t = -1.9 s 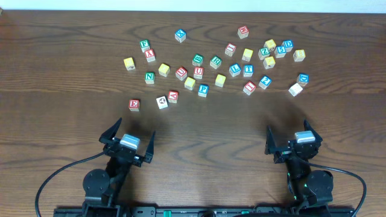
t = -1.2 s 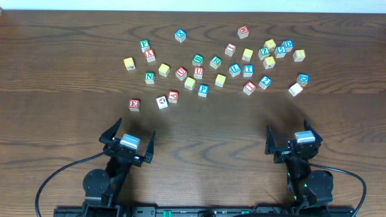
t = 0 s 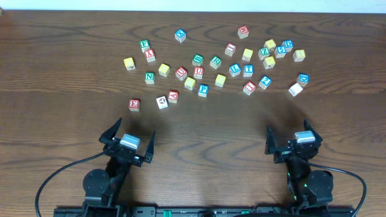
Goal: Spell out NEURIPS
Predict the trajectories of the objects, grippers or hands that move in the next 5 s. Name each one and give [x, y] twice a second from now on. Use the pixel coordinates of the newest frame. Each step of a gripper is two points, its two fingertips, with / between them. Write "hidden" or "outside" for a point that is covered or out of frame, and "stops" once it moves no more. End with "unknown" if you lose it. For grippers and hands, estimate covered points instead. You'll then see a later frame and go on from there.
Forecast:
left gripper: [121, 118]/[155, 131] [121, 118]/[155, 130] [109, 109]/[140, 113] [108, 92]/[138, 92] [115, 68]/[144, 68] [116, 62]/[144, 62] [119, 62]/[145, 62] [126, 66]/[150, 66] [136, 75]/[159, 75] [139, 75]/[158, 75] [141, 76]/[157, 76]

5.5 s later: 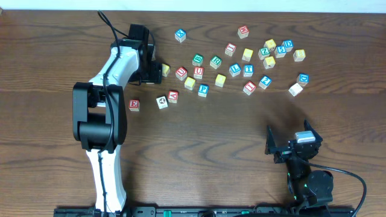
left gripper: [144, 77]/[156, 77] [138, 71]/[150, 71] [131, 64]/[144, 64] [125, 58]/[139, 58] [145, 89]/[159, 90] [161, 114]/[174, 115] [165, 119]/[177, 119] stops

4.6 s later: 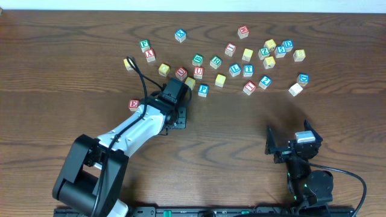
left gripper: [167, 119]/[179, 119] [168, 120]/[180, 120] [166, 120]/[182, 120] [167, 109]/[187, 110] [168, 98]/[190, 101] [150, 95]/[171, 97] [122, 95]/[143, 95] [120, 102]/[140, 102] [122, 103]/[142, 103] stops

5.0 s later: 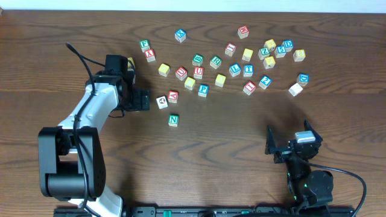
left gripper: [124, 102]/[144, 102] [124, 103]/[144, 103] [125, 104]/[144, 104] [125, 104]/[143, 104] [127, 105]/[141, 105] [128, 105]/[141, 105] [128, 105]/[140, 105] [127, 104]/[139, 104] [129, 103]/[142, 103] [134, 102]/[148, 102] [174, 119]/[187, 121]

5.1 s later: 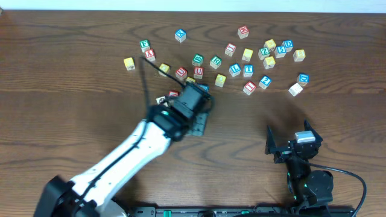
left gripper: [183, 123]/[197, 125] [193, 127]/[205, 129] [188, 125]/[200, 126] [180, 122]/[192, 122] stops

